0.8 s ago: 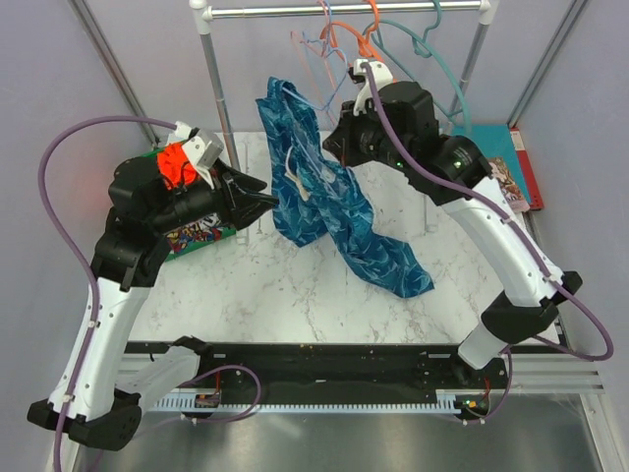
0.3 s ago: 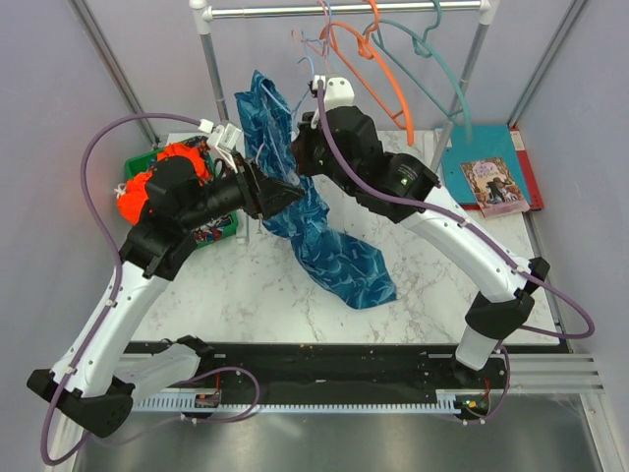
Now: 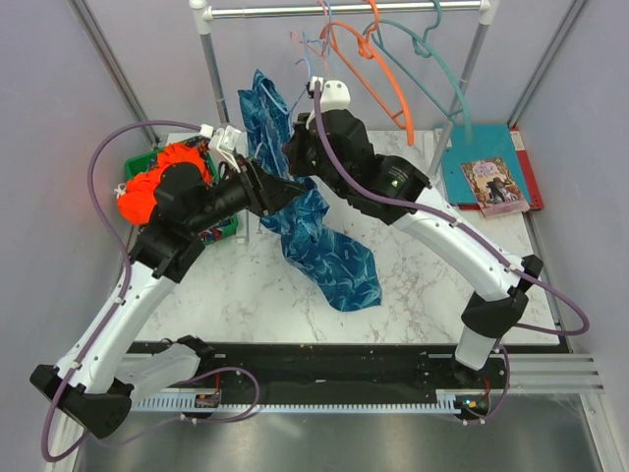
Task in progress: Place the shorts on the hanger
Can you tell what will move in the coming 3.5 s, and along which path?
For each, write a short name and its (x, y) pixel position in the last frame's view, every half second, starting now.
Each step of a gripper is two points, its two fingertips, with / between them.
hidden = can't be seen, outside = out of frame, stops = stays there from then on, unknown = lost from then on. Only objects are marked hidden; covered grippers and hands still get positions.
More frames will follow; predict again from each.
blue patterned shorts: (305, 201) (305, 201) (304, 204) (287, 167) (280, 161) (282, 170) stops
light blue wire hanger: (285, 125) (283, 126) (275, 117) (258, 75) (251, 70) (250, 78) stops
robot's left gripper: (297, 183)/(306, 186) (301, 182)/(301, 182) (301, 170)/(301, 170) (289, 114)/(289, 114) (281, 96)/(281, 96) (277, 114)/(278, 105) (243, 123)/(249, 108) (197, 134)/(226, 137)
robot's right gripper: (287, 146)/(287, 146) (281, 148)/(281, 148) (267, 140)/(290, 138) (289, 102)/(333, 102) (319, 92)/(365, 93) (334, 98)/(381, 97) (362, 121)/(409, 115) (450, 140)/(501, 135)

